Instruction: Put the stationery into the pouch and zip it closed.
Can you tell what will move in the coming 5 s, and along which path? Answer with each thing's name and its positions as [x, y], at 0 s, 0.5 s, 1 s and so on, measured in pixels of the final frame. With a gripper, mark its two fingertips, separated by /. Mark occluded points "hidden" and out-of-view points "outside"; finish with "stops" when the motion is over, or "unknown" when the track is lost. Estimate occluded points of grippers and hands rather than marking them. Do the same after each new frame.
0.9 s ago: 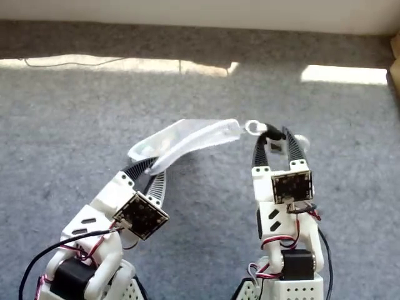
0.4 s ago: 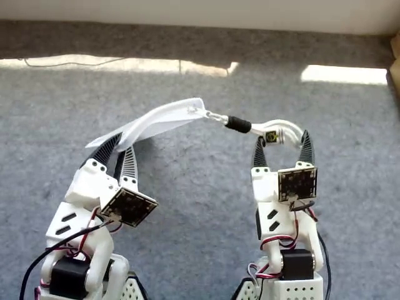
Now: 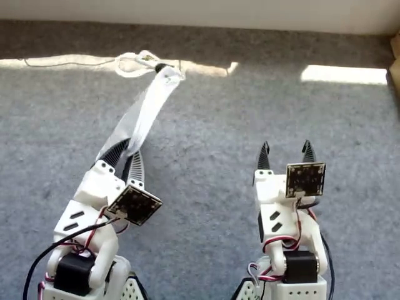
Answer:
translucent mesh zipper pouch: [138, 119] [154, 146] [159, 160] [162, 171] stops
left gripper: [132, 138]/[136, 141] [144, 161]/[163, 176] [125, 171]/[138, 179] [109, 183]/[115, 184] [117, 185]/[119, 187] [114, 183]/[117, 184] [114, 186]/[117, 188] [115, 191]/[119, 192] [117, 196]/[120, 197] stops
right gripper: [266, 141]/[308, 139] [270, 144]/[312, 143] [267, 149]/[294, 147] [262, 161]/[277, 158] [257, 182]/[269, 179] [250, 197]/[260, 195] [248, 202]/[258, 200] [248, 205]/[257, 203] [248, 208]/[257, 206] stops

